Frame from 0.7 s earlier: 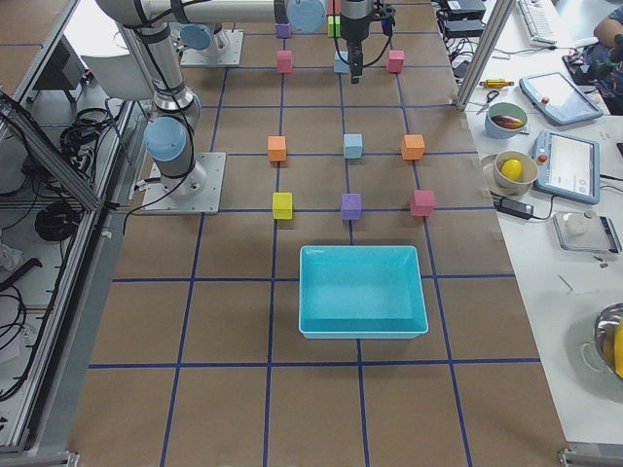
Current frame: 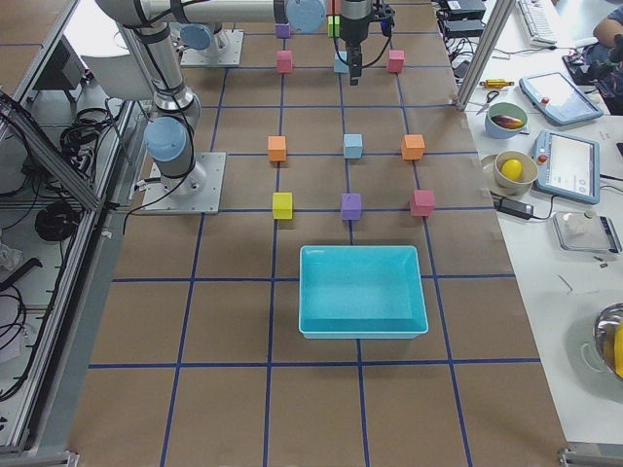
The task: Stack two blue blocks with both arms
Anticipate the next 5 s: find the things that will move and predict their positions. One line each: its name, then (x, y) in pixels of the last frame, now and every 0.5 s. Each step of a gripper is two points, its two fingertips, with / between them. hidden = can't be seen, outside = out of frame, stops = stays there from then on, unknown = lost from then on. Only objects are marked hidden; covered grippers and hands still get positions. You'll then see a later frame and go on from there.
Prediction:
light blue block: (352, 146) (352, 146) (352, 146) (352, 146) (352, 146) (351, 140) (348, 125) (345, 109) (343, 99) stops
right gripper: (353, 85)/(353, 79) (354, 86)/(354, 80) (354, 90)/(354, 84) (354, 114)/(354, 106) (354, 138)/(354, 129) (352, 147)/(352, 137) (348, 131)/(348, 121) (345, 114)/(345, 105) (344, 97)/(344, 89) (348, 77)/(347, 71) (351, 71)/(350, 66)
left gripper: (351, 47)/(351, 41) (351, 47)/(351, 41) (351, 47)/(351, 41) (345, 47)/(345, 42) (339, 48)/(339, 42) (336, 51)/(336, 45) (338, 56)/(338, 49) (340, 61)/(340, 54) (342, 65)/(342, 58) stops

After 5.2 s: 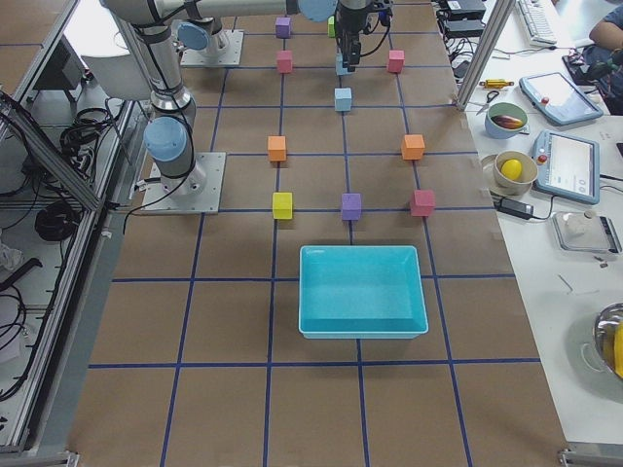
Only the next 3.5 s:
light blue block: (344, 64) (344, 70) (344, 76) (343, 83) stops
left gripper: (345, 67)/(345, 60) (345, 73)/(345, 66) (346, 79)/(345, 72) (347, 86)/(346, 78) (349, 77)/(348, 70) (351, 62)/(351, 56) (352, 53)/(352, 48) (352, 50)/(352, 44)

